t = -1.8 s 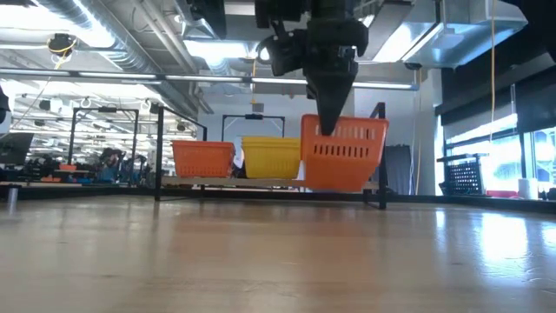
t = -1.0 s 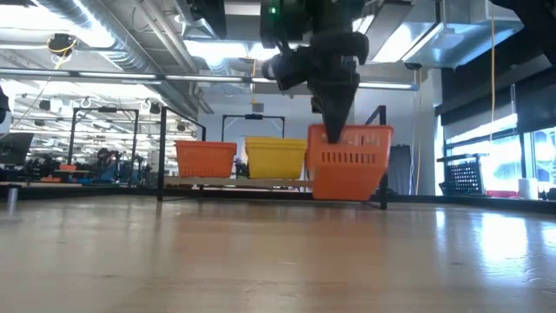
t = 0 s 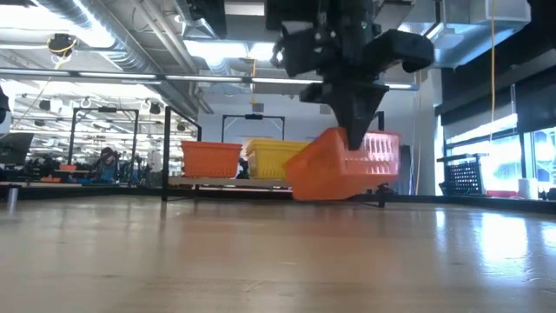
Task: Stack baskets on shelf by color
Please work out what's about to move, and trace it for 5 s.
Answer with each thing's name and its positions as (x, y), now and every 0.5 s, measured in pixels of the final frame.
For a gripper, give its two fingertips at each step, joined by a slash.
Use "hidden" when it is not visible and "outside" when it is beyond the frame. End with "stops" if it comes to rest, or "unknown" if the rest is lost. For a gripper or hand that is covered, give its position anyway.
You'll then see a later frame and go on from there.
orange plastic basket: (344, 165) (328, 184) (328, 190) stops
robot's left gripper: (226, 36)/(226, 34) (228, 32)/(228, 29) (228, 31)/(228, 28) (223, 33)/(223, 30) (214, 20)/(212, 17) outside (224, 36)/(220, 33) (235, 45)/(232, 43) (245, 61)/(241, 58) (260, 102)/(253, 100) (276, 139)/(267, 138)
robot's right gripper: (357, 148)/(357, 148) (354, 178)/(353, 178) (362, 186)/(347, 187) (352, 147)/(339, 148) (337, 71)/(331, 73) outside outside outside outside outside outside

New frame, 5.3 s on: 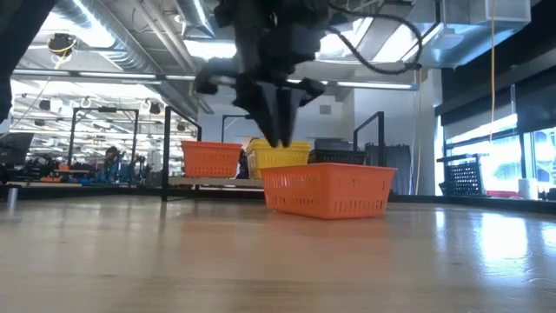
orange plastic basket: (328, 190) (328, 190) (328, 190) (328, 190) (328, 190) (328, 190) (326, 190) (325, 190) (316, 171) (297, 115) (252, 79)
robot's left gripper: (283, 146)/(273, 146) (285, 149)/(275, 149) (286, 148)/(276, 148) (286, 154)/(276, 155) (289, 157)/(279, 158) (287, 169)/(277, 169) (287, 187)/(277, 187) (289, 187)/(280, 187) (280, 187)/(279, 187) (266, 103)/(266, 103) (247, 52)/(247, 52)

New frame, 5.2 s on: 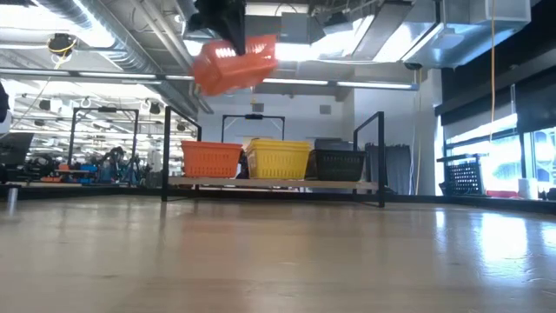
orange plastic basket: (235, 65) (220, 102) (215, 118) (217, 127) (216, 130) (214, 130) (213, 130) (213, 130) (213, 130) (213, 130) (210, 137)
robot's left gripper: (245, 53)/(245, 53) (239, 92)/(239, 92) (236, 114)/(236, 114) (237, 122)/(238, 122) (236, 120)/(240, 120) (232, 112)/(236, 111) (228, 97)/(232, 97) (221, 62)/(225, 61) (198, 24)/(201, 22) (190, 20)/(193, 18) (190, 20)/(193, 18)
robot's right gripper: outside outside outside outside outside outside outside outside (271, 39)/(271, 39) (241, 95)/(241, 95) (233, 114)/(233, 114)

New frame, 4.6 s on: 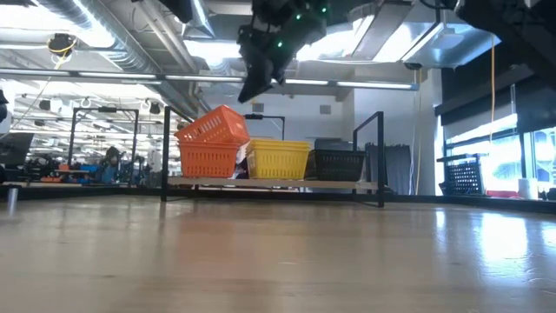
orange plastic basket: (213, 130) (210, 139) (209, 141) (207, 153) stops
robot's left gripper: (190, 20)/(193, 18) (190, 20)/(193, 18) (188, 21)/(190, 19) (187, 22)/(190, 20) (180, 26)/(182, 24) (174, 26)/(176, 24) (179, 10)/(180, 8) outside stops
robot's right gripper: (240, 101)/(240, 101) (233, 114)/(233, 114) (220, 96)/(220, 96) (221, 101)/(221, 101) (234, 68)/(234, 68) outside outside outside outside outside outside

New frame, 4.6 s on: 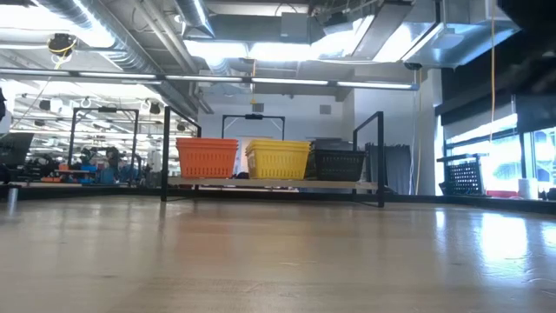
black plastic basket: hidden hidden hidden hidden hidden hidden (465, 35) (359, 59) (350, 91) (341, 123) (337, 137)
robot's left gripper: outside outside outside outside outside outside outside outside (217, 4)/(218, 1) (216, 9)/(218, 7) (216, 9)/(217, 7)
robot's right gripper: outside outside outside outside outside outside (437, 56)/(437, 56) (326, 55)/(326, 55) (321, 107)/(321, 107) (320, 124)/(320, 124) (320, 130)/(320, 130)

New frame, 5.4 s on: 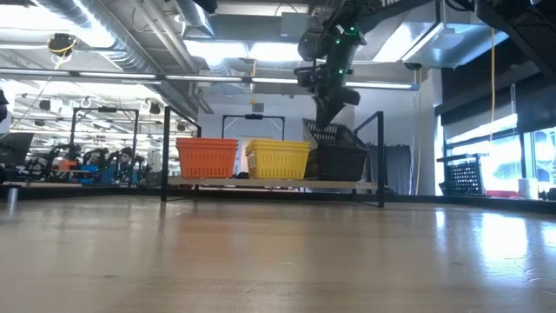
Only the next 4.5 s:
black plastic basket: (335, 145) (337, 156) (337, 161) stops
robot's left gripper: (216, 10)/(217, 7) (212, 13)/(213, 11) (191, 27)/(192, 26) (182, 12)/(183, 11) outside outside outside outside outside (126, 6)/(126, 6)
robot's right gripper: (320, 130)/(318, 129) (326, 115)/(325, 113) (341, 53)/(341, 53) (360, 3)/(360, 3) outside outside outside outside (450, 3)/(450, 3) (433, 39)/(433, 39)

